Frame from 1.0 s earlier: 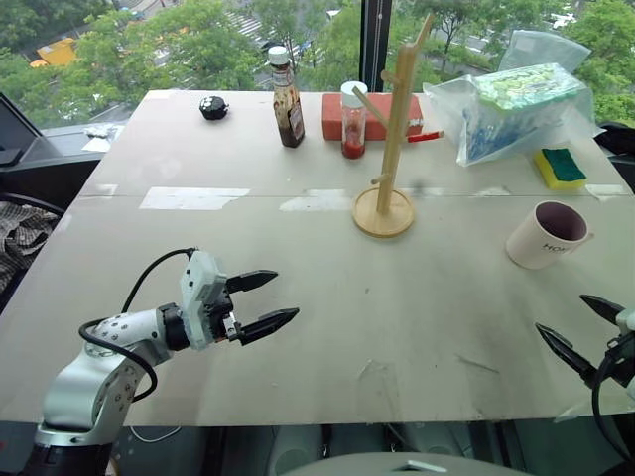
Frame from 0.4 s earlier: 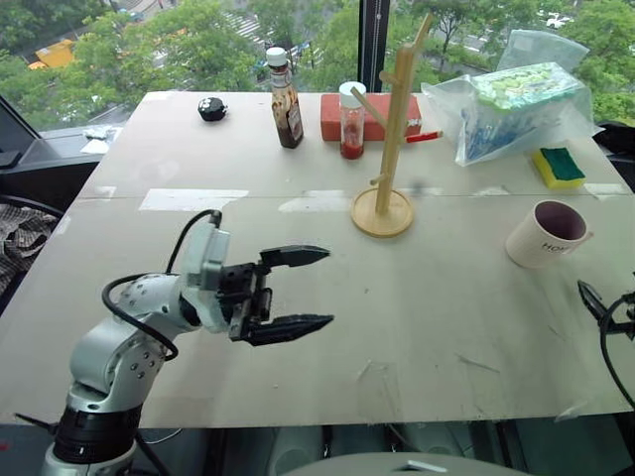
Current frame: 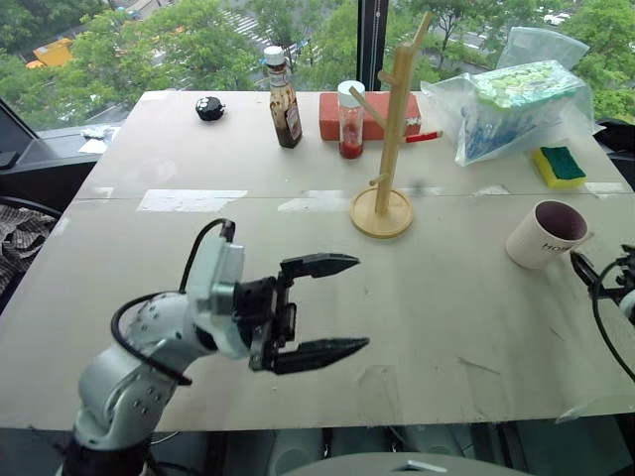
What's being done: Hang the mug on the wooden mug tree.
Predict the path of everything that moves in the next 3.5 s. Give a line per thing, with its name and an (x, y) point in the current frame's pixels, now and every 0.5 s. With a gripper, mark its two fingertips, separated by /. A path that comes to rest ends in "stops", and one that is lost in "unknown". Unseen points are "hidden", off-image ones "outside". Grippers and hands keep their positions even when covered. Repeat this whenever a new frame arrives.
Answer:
pale pink mug: (547, 234) (537, 227) (530, 224) (526, 221) (517, 216) (494, 198) (455, 162) (431, 153)
left gripper: (360, 261)/(370, 340) (363, 279)/(382, 356) (364, 290)/(386, 369) (360, 293)/(382, 373) (343, 282)/(367, 353) (309, 250)/(339, 299) (276, 222)/(296, 262) (259, 255)/(283, 302)
right gripper: (570, 252)/(621, 246) (556, 244)/(579, 238) (549, 236)/(560, 233) (544, 230)/(553, 227) (535, 223)/(543, 217) (514, 208)/(522, 198) (480, 170)/(487, 161) (454, 154)/(458, 145)

